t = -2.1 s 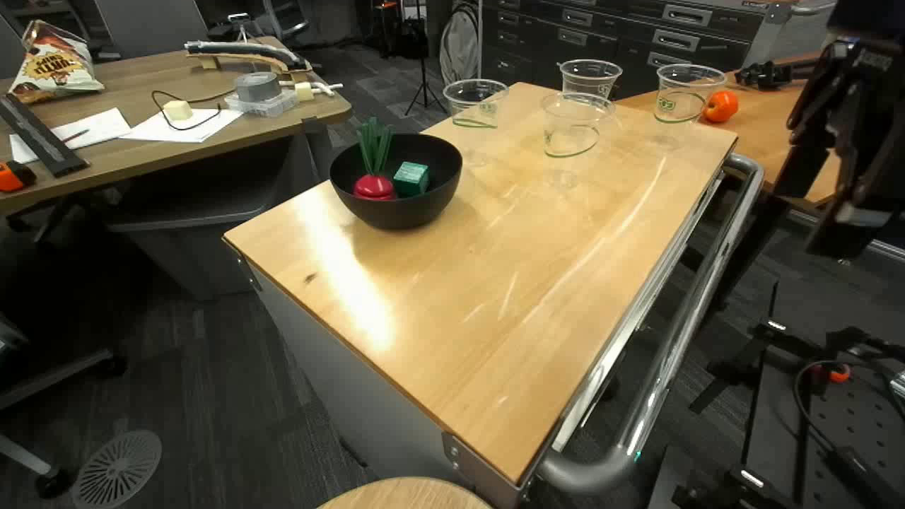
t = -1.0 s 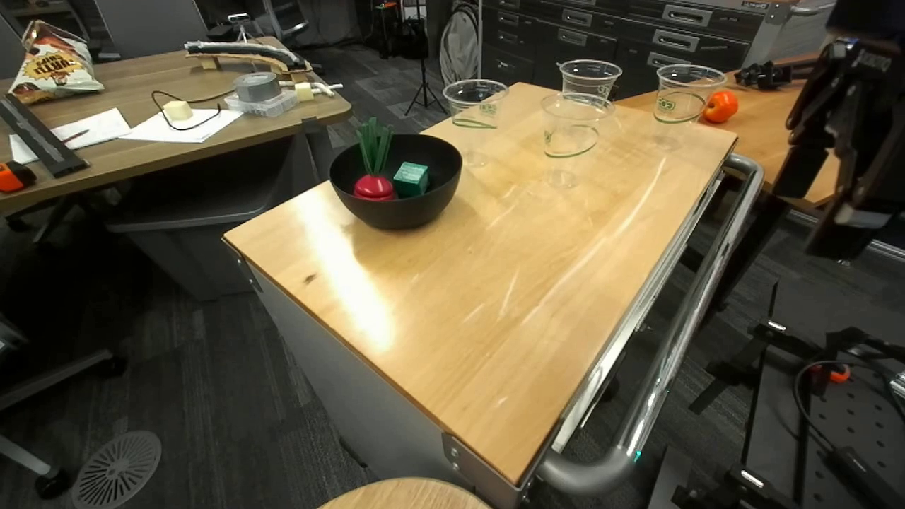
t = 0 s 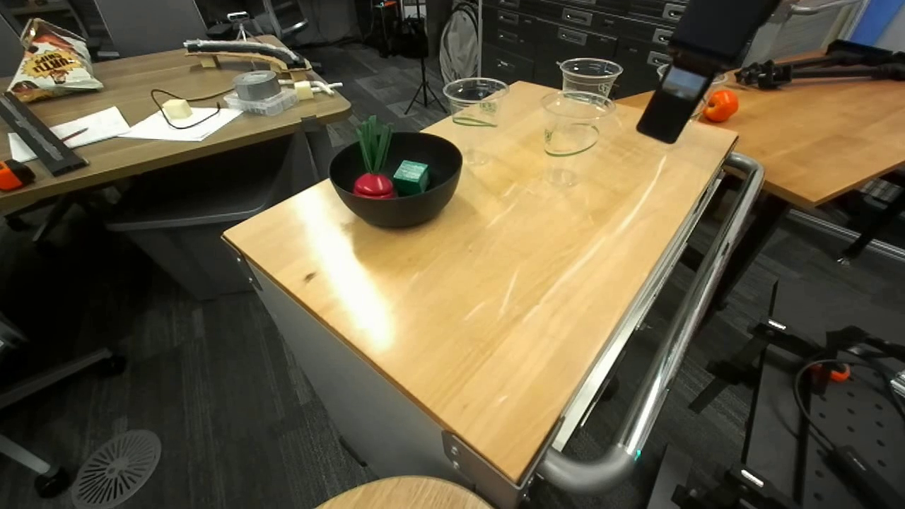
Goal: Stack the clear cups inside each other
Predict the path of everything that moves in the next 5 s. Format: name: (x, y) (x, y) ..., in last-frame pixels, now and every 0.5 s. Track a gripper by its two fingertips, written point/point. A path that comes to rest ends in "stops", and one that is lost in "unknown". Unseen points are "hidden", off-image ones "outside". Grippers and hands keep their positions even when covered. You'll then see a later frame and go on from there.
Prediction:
clear plastic cup: (477, 120) (477, 120) (477, 120) (477, 120) (477, 120) (477, 120) (478, 120) (481, 119) (484, 117) (510, 56) (549, 16)
gripper: (681, 95)/(655, 136) outside outside outside (490, 18)/(444, 33) (478, 62)/(433, 74) (481, 94)/(436, 105) (469, 103)/(445, 107) (462, 98)/(458, 99) (500, 38)/(496, 40) outside

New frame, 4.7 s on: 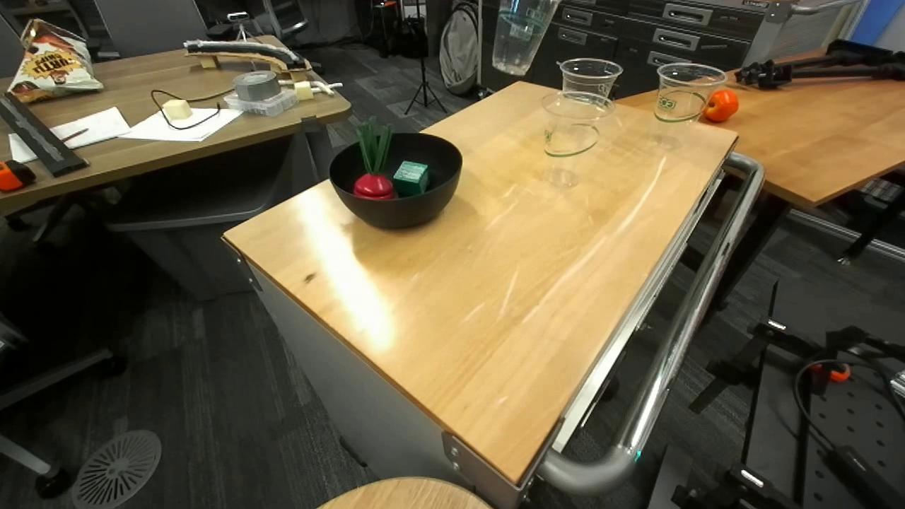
clear plastic cup: (523, 24) (563, 13) (596, 8) (590, 44) (583, 73) (576, 103) (568, 133) stops
gripper: outside outside outside (569, 11)/(566, 15) (569, 23)/(557, 33) outside/(530, 1) outside outside outside/(516, 16) (589, 30)/(531, 47) (582, 40)/(529, 61)

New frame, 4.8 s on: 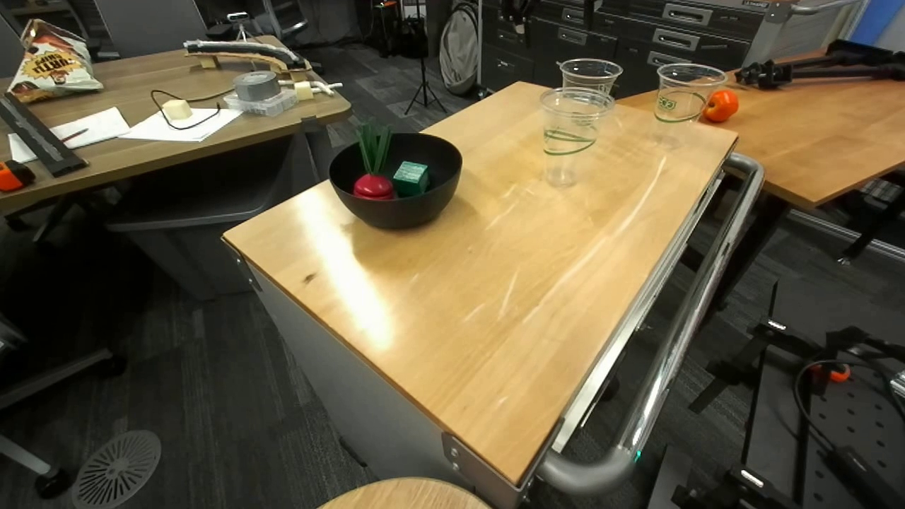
clear plastic cup: (585, 96) (585, 96) (585, 96) (594, 91) (638, 49) (634, 21) (627, 10) (614, 24) (601, 38) (592, 63) (587, 104)
gripper: (586, 32)/(530, 50) (579, 61)/(530, 83) (569, 87)/(543, 99) (574, 92)/(573, 93) (614, 53)/(612, 55) outside outside (586, 29)/(584, 31) (579, 32)/(577, 33) (569, 43)/(566, 44) (577, 49)/(563, 58)

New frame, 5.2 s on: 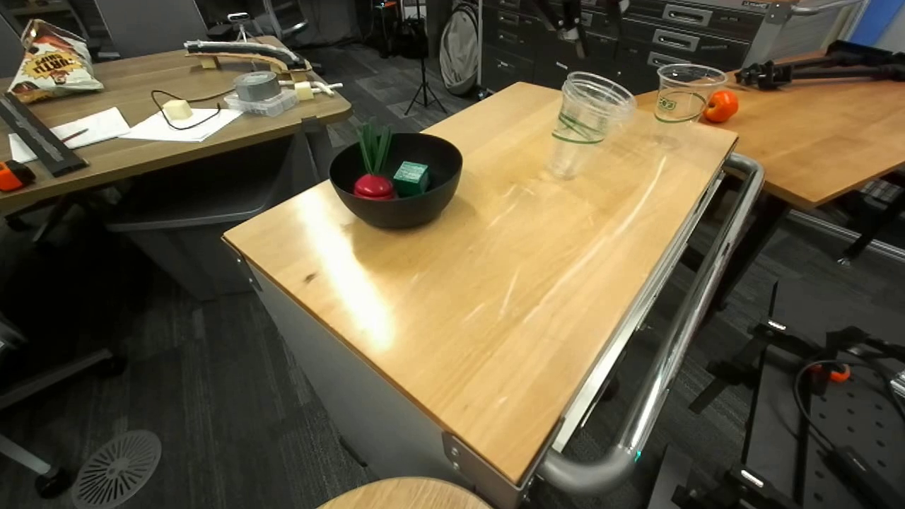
clear plastic cup: (583, 127) (569, 128) stops
clear plastic cup: (585, 120) (570, 121) stops
gripper: (618, 39)/(588, 56) (754, 66)/(682, 88) (757, 72)/(684, 94) (758, 72)/(685, 94) (740, 78)/(665, 93) (711, 72)/(638, 80) (792, 58)/(709, 86) outside/(760, 27) outside/(742, 27) outside outside/(680, 5)

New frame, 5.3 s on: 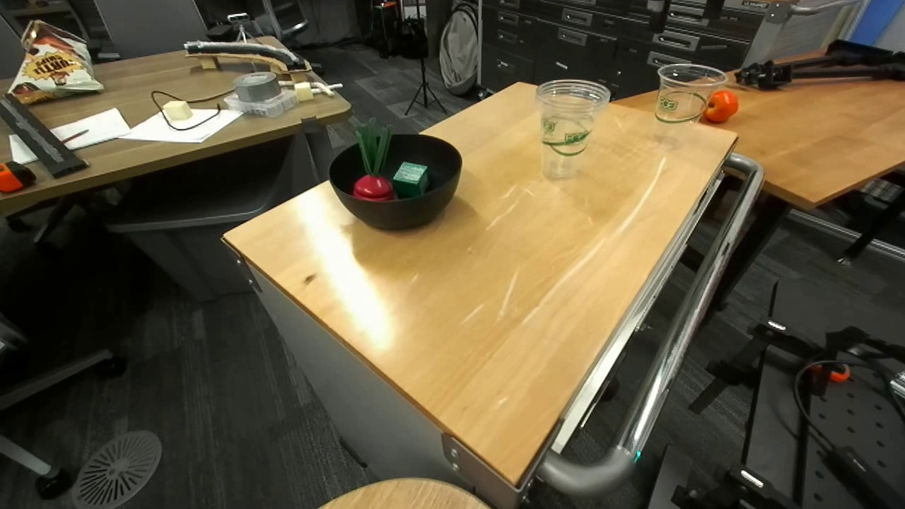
clear plastic cup: (682, 103) (682, 103) (682, 103) (686, 95) (684, 50) (661, 3) (639, 7) (617, 10) (600, 21) (590, 41) (575, 101)
gripper: (708, 20)/(658, 34) (695, 54)/(647, 71) (682, 88)/(647, 101) (673, 99)/(665, 102) (694, 23)/(691, 24) outside outside outside (592, 4)/(590, 7) (581, 32)/(580, 34) outside/(579, 12)

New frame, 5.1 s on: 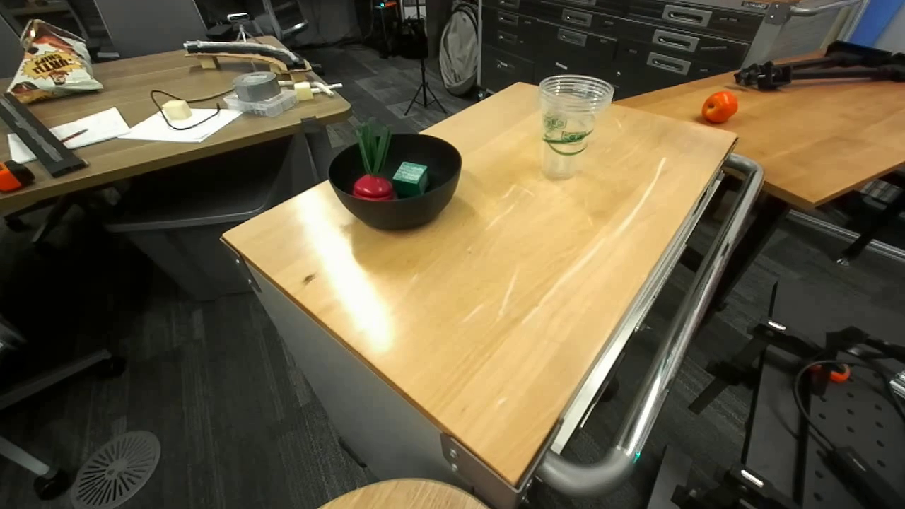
gripper: outside outside/(574, 12) outside outside outside/(427, 24) (472, 61)/(426, 90) (457, 53)/(410, 87) (380, 47)/(336, 90) (375, 53)/(334, 97) (377, 118)/(345, 157) (376, 156)/(365, 171)

